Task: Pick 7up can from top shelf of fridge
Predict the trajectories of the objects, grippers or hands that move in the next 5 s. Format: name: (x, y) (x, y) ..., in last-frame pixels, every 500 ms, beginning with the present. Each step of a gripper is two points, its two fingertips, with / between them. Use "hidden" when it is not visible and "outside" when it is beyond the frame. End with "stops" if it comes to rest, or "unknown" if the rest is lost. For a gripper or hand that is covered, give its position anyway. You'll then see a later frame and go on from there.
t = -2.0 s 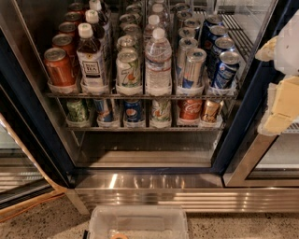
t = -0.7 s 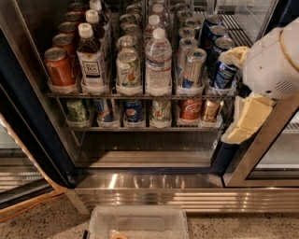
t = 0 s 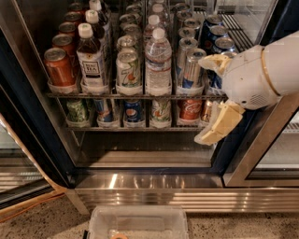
robot gripper: (199, 62)/(195, 140) (181, 63)/(182, 140) (171, 66)/(171, 145) (164, 69)/(156, 150) (153, 72)/(129, 148) (143, 76)/(102, 146) (145, 75)/(97, 139) (146, 75)/(96, 138) (142, 71)/(90, 134) (132, 70)/(86, 123) (117, 77)/(90, 104)

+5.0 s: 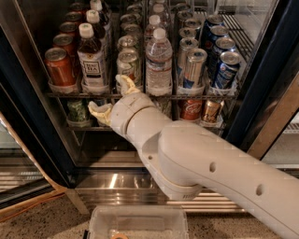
robot gripper: (117, 77)/(90, 104) (116, 81)/(90, 103) (114, 81)/(77, 111) (115, 77)/(80, 102) (125, 73)/(101, 85) (162, 67)/(123, 79) (200, 58)/(139, 74) (183, 53)/(124, 75) (168, 49)/(103, 84) (154, 66)/(92, 97) (135, 86)/(81, 109)

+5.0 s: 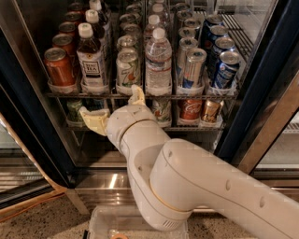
robot gripper: (135, 86)/(81, 109) (139, 87)/(83, 105) (146, 79)/(89, 94) (144, 73)/(88, 92) (141, 71)/(86, 93) (145, 71)/(91, 92) (145, 70)/(103, 86) (143, 69)/(103, 84) (143, 66)/(100, 82) (144, 64)/(102, 80) (144, 62)/(103, 77)

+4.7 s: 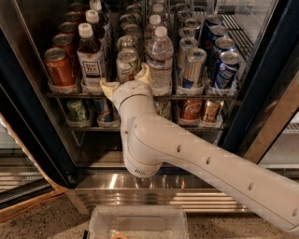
7up can: (128, 70) (128, 70) (128, 70) (128, 69) (127, 69) (126, 69) (127, 68) (124, 65) (120, 61) (121, 59) (116, 52)
robot gripper: (144, 64)/(102, 80) (144, 61)/(104, 76) (145, 58)/(106, 73) (144, 56)/(107, 70) (141, 58)/(109, 70) (139, 60)/(111, 69) (139, 59)/(111, 69) (136, 57)/(108, 67) (133, 53)/(104, 66) (135, 52)/(105, 64) (132, 42)/(97, 56)

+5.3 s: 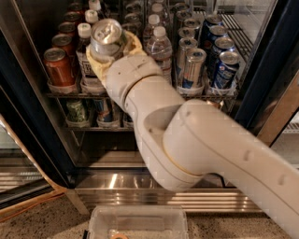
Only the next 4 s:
7up can: (110, 45) (99, 18) (91, 10) (63, 36) (55, 32) (73, 26) (85, 22) (114, 37) (133, 62)
robot gripper: (127, 32)/(88, 49) (127, 0)/(69, 16) (117, 0)/(56, 6) (80, 13)/(37, 45) (73, 10)/(29, 45) (91, 2)/(41, 30) (96, 0)/(48, 13) (109, 9)/(76, 27) (125, 36)/(98, 63)

